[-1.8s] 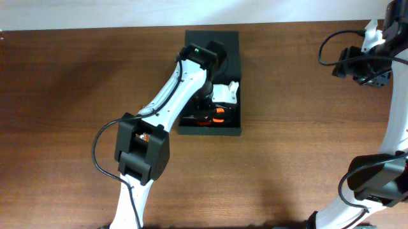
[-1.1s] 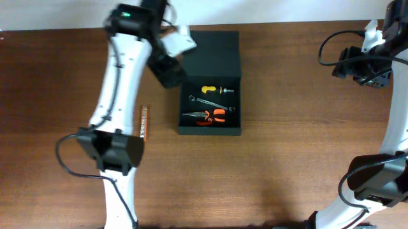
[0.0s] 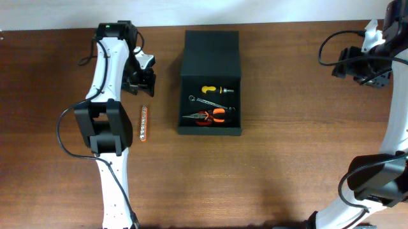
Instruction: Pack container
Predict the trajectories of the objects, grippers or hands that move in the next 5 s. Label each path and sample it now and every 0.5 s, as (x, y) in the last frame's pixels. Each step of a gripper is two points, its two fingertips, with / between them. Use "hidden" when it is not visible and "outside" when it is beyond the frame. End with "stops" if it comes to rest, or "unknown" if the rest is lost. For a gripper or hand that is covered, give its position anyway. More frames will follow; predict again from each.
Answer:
orange socket rail: (143, 123) (143, 123) (143, 123) (143, 123) (143, 123) (143, 123) (143, 123) (143, 123) (144, 125) (138, 93) (169, 79)
robot's left gripper: (139, 94)/(154, 95) (132, 84)/(149, 87) (133, 102)/(159, 105) (137, 111)/(160, 113) (135, 124)/(157, 125) (135, 129)/(157, 128) (136, 129)/(157, 128) (138, 130)/(155, 130) (145, 132)/(147, 132) (140, 99)/(143, 99) (181, 78)/(182, 81)

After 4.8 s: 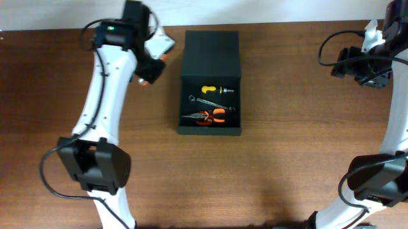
orange socket rail: (154, 69) (192, 94) (215, 107) (215, 102) (215, 97) (215, 96) stops
dark green box with hinged lid: (210, 83) (210, 83) (210, 83) (210, 83) (210, 83) (210, 83) (210, 83) (210, 83) (210, 83) (210, 83) (210, 68)
robot's left gripper: (152, 72)/(154, 74) (213, 93)/(213, 96) (210, 109)/(210, 112) (206, 92)/(206, 118) (162, 36)/(187, 62) (130, 42)/(130, 42) (157, 65)/(157, 65) (181, 75)/(181, 75) (182, 73)/(182, 73) (187, 70)/(187, 70) (189, 58)/(189, 58)
robot's right gripper: (332, 73)/(356, 80) (332, 73)/(356, 80) (332, 73)/(356, 80) (332, 74)/(356, 80) (336, 73)/(337, 73) (298, 63)/(298, 63) (263, 74)/(263, 74) (255, 81)/(255, 81) (244, 86)/(244, 86) (238, 72)/(238, 72) (234, 60)/(234, 60)

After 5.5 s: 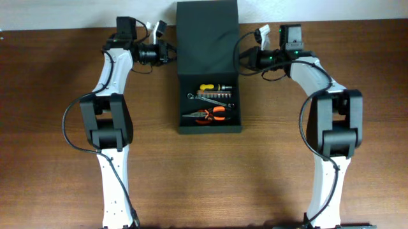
dark green box with hinged lid: (208, 68) (207, 87) (208, 105) stops
robot's left gripper: (185, 53)/(185, 53) (186, 53)/(186, 53) (146, 43)/(146, 43) (80, 48)/(96, 49) (15, 58)/(65, 51) (17, 60)/(67, 53) stops
robot's right gripper: (234, 60)/(234, 60) (245, 59)/(245, 59) (292, 50)/(292, 50) (313, 73)/(313, 73) (319, 77)/(359, 75) (315, 81)/(356, 79) (310, 81)/(351, 79) (324, 67)/(374, 56) (298, 135)/(336, 125) (289, 143)/(324, 136) (285, 147)/(317, 141)

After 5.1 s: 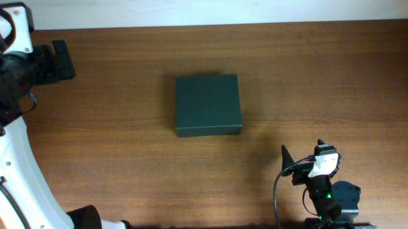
robot's left gripper: (18, 60)/(68, 53) (18, 60)/(68, 53) (18, 60)/(68, 53) (18, 80)/(76, 76) (81, 114)/(126, 117) (106, 141)/(142, 143) (112, 146)/(146, 148) stops

